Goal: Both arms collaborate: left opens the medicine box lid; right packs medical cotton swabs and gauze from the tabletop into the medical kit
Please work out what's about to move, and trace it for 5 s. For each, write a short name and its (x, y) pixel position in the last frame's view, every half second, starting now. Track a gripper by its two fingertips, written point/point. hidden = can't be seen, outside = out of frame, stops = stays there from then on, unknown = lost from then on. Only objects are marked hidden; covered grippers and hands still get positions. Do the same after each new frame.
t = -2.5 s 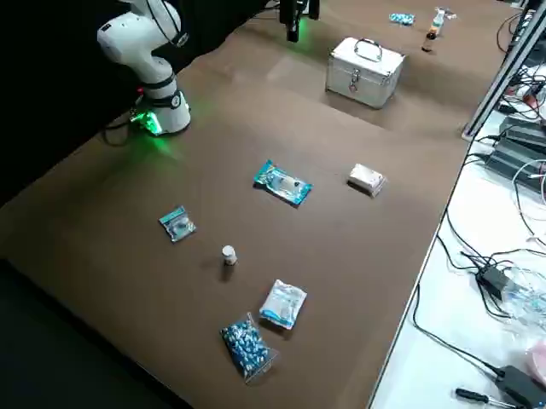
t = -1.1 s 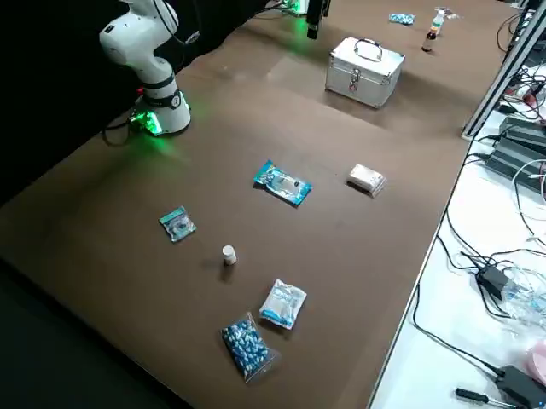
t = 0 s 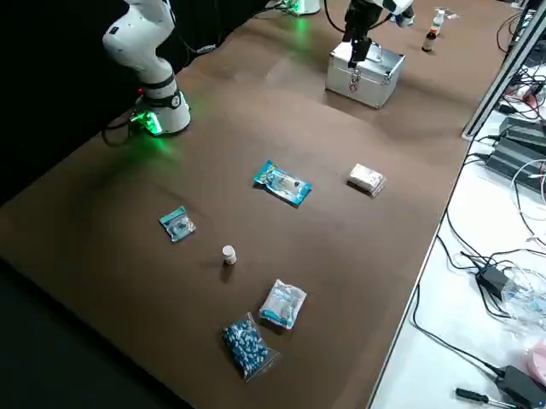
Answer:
left gripper: (352, 67)/(361, 52) (370, 73)/(354, 54) (373, 85)/(352, 67) (373, 98)/(351, 84) (370, 97)/(349, 85) (367, 93)/(348, 82) (366, 89)/(349, 80) stops
right gripper: outside outside outside (375, 32)/(385, 33) (372, 38)/(380, 40) (368, 44)/(375, 47) (368, 45)/(375, 47) (369, 45)/(374, 47) (370, 45)/(374, 47) (371, 44)/(374, 46) (375, 37)/(378, 38)

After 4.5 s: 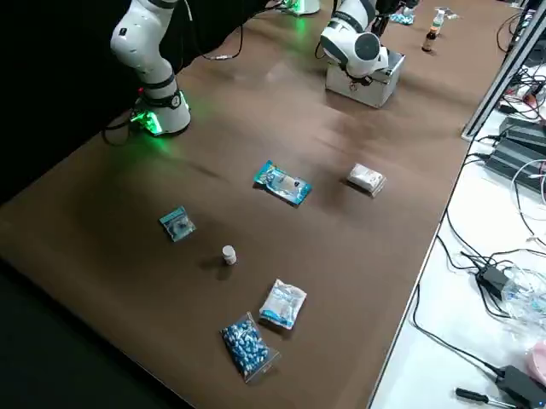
silver medicine box with hinged lid: (365, 72) (365, 72) (366, 69) (367, 66) (368, 64) (369, 62) (370, 60) (372, 58) stops
right gripper: (370, 44)/(374, 46) (374, 37)/(378, 39) (378, 30)/(382, 32) (382, 23)/(386, 24) (385, 19)/(389, 21) (388, 16)/(391, 18) (391, 13)/(395, 15) (402, 11)/(406, 12) outside outside outside

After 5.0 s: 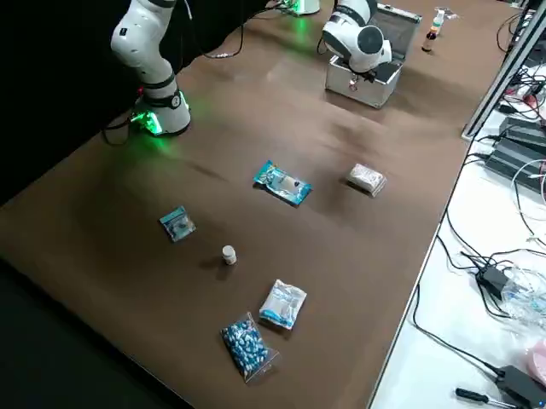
left gripper: (371, 83)/(352, 75) (369, 90)/(353, 78) (367, 97)/(355, 81) (362, 102)/(356, 82) (351, 100)/(353, 79) (340, 98)/(351, 76) (330, 87)/(347, 64) (322, 64)/(341, 41) (317, 54)/(334, 33) (311, 56)/(330, 34) (309, 55)/(328, 32)

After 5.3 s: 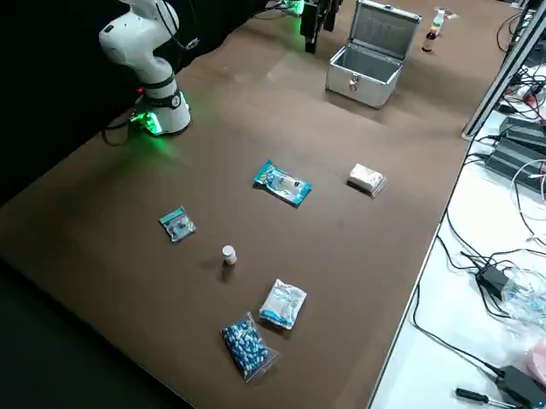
blue cotton swab packet: (282, 183) (282, 183) (282, 183) (282, 183) (282, 183) (282, 183) (283, 183) (290, 178) (296, 173) (323, 138) (351, 104)
left gripper: (310, 53)/(328, 31) (304, 79)/(323, 57) (299, 105)/(317, 82) (294, 130)/(312, 108) (286, 150)/(304, 130) (279, 170)/(297, 152) (273, 187)/(291, 171) (283, 180)/(295, 169) (292, 174)/(299, 167) (319, 140)/(325, 133) (347, 107)/(352, 100)

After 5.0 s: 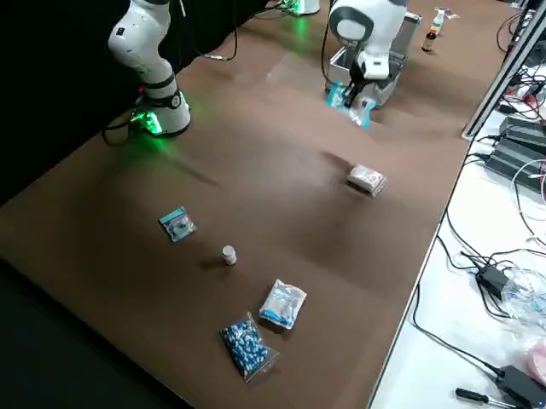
blue cotton swab packet: (351, 104) (355, 92) (359, 80) (362, 70) (362, 73) hidden hidden hidden hidden hidden hidden
left gripper: (347, 107)/(352, 100) (353, 90)/(358, 84) (359, 74)/(363, 69) (362, 62)/(368, 55) (357, 63)/(369, 49) (358, 100)/(370, 85) (359, 137)/(371, 120) (357, 162)/(370, 145) (354, 180)/(367, 164) (358, 182)/(367, 170) (363, 178)/(368, 170)

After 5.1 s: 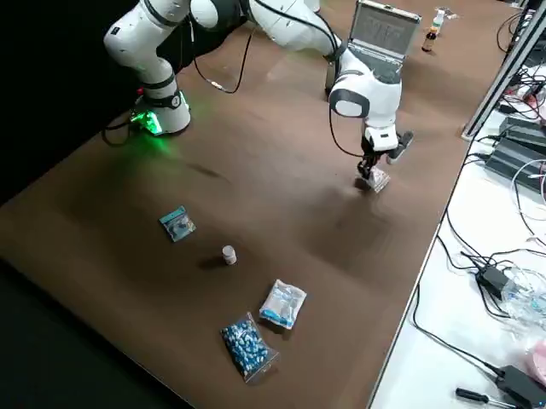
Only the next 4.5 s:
white gauze pack: (374, 176) (381, 123) (389, 70) (381, 61) hidden hidden hidden hidden hidden hidden
left gripper: (364, 177)/(369, 170) (372, 124)/(377, 116) (381, 70)/(385, 62) (371, 63)/(376, 55) (367, 70)/(375, 59) (367, 83)/(378, 68) (366, 97)/(381, 76) (352, 81)/(370, 61) (336, 61)/(357, 41) (323, 45)/(346, 26)

